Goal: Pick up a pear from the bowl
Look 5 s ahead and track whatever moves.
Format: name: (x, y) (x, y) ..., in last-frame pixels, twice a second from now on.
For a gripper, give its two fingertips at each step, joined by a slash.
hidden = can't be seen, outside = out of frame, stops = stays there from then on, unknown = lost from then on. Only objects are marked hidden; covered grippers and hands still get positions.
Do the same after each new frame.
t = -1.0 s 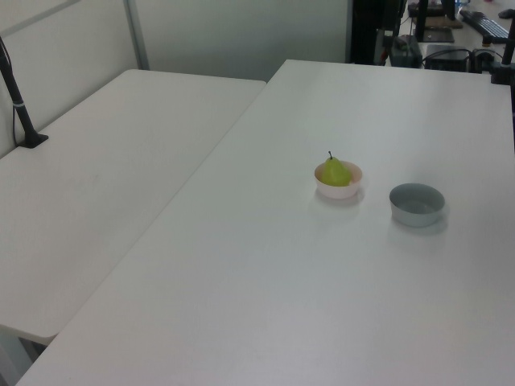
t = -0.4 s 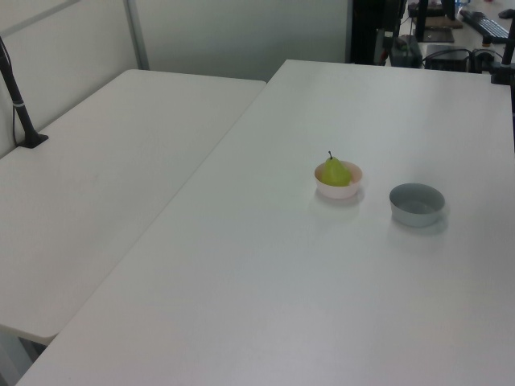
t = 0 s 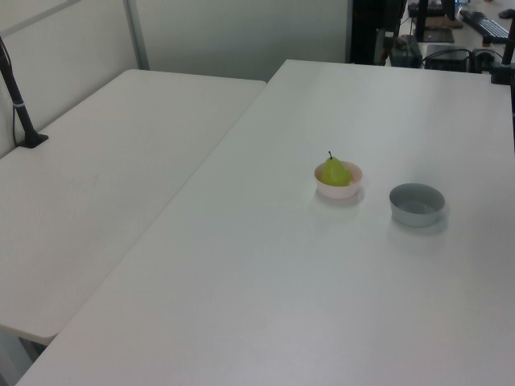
green pear: (336, 175) (336, 175) (336, 175) (336, 175) (336, 175) (336, 175) (336, 170) (346, 137) (362, 94) (371, 66) (354, 59)
gripper: (394, 36)/(388, 48) (385, 45)/(388, 57) (359, 92)/(353, 108) (341, 135)/(333, 152) (337, 154)/(331, 173) (334, 165)/(329, 179) (333, 161)/(328, 175) (344, 127)/(339, 141) (361, 82)/(356, 94) (367, 56)/(366, 65) (352, 50)/(353, 60)

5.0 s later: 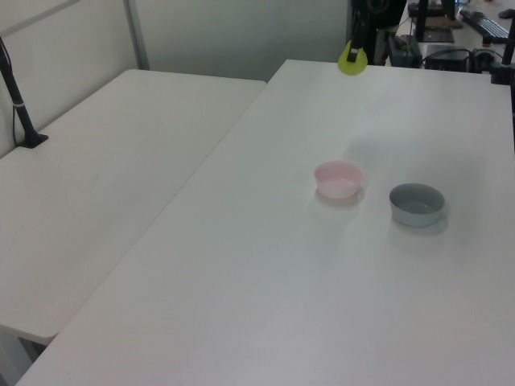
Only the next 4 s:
green pear: (352, 59) (342, 91) (339, 110) (340, 119) (340, 122) stops
gripper: (351, 51)/(351, 61) (342, 84)/(339, 95) (339, 102)/(336, 112) (340, 112)/(337, 122) (341, 114)/(337, 124) (343, 95)/(336, 108) (363, 63)/(353, 75) (400, 28)/(388, 38) (399, 34)/(391, 43)

